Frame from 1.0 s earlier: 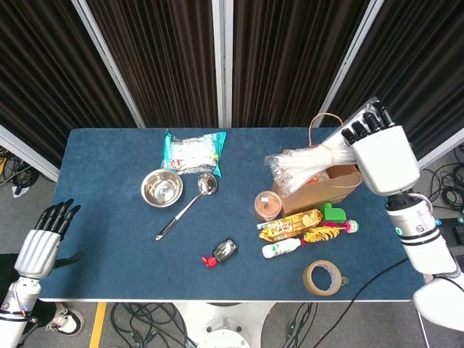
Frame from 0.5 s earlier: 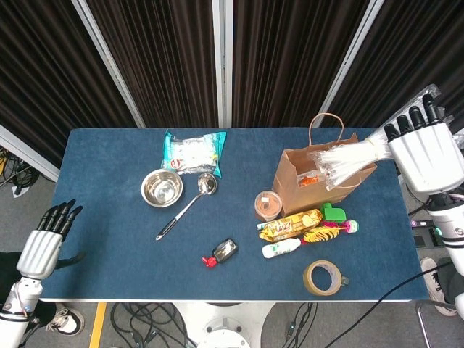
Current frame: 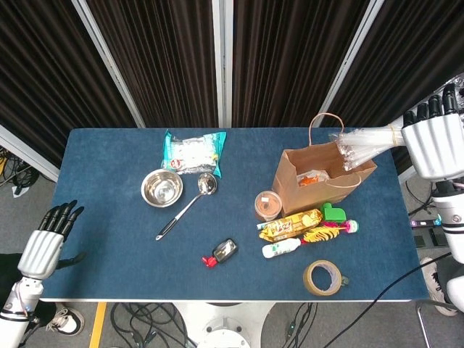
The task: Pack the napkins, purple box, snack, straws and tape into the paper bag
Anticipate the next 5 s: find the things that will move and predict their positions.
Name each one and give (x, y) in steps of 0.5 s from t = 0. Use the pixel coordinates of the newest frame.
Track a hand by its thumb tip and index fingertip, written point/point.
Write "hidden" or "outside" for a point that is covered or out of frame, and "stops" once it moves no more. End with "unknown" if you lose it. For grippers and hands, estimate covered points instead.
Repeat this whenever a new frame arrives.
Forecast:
bundle of clear wrapped straws: (410, 130) (397, 136) (373, 141) (366, 146) (353, 151) (338, 154) stops
right robot hand: (413, 136)/(407, 112) (399, 141)/(394, 120) (373, 146)/(368, 125) (364, 151)/(359, 130) (354, 151)/(348, 128) (343, 151)/(333, 119) (301, 182)/(283, 142) (303, 241)/(281, 205) (326, 273)/(311, 234) (338, 295)/(322, 248) (332, 298)/(314, 252)

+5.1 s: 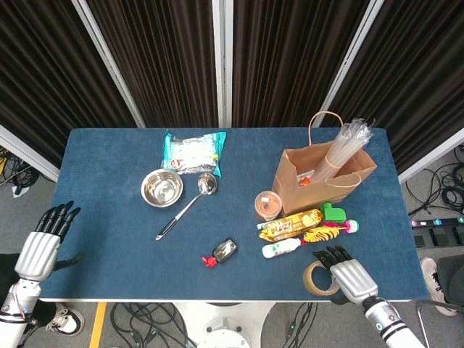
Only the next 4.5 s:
bundle of clear wrapped straws: (339, 154) (339, 154) (339, 154) (339, 154) (339, 154) (339, 154) (346, 153) (323, 149) stops
roll of tan tape: (322, 278) (321, 277) (309, 268) (299, 232) (313, 171) (318, 153) (311, 172) hidden hidden hidden
right robot hand: (330, 298)/(312, 252) (322, 296)/(305, 256) (310, 287)/(295, 252) (300, 253)/(288, 215) (310, 195)/(307, 153) (314, 175)/(316, 134) (315, 176)/(320, 125) (310, 169)/(319, 110) (274, 210)/(266, 152) (336, 280)/(317, 233)

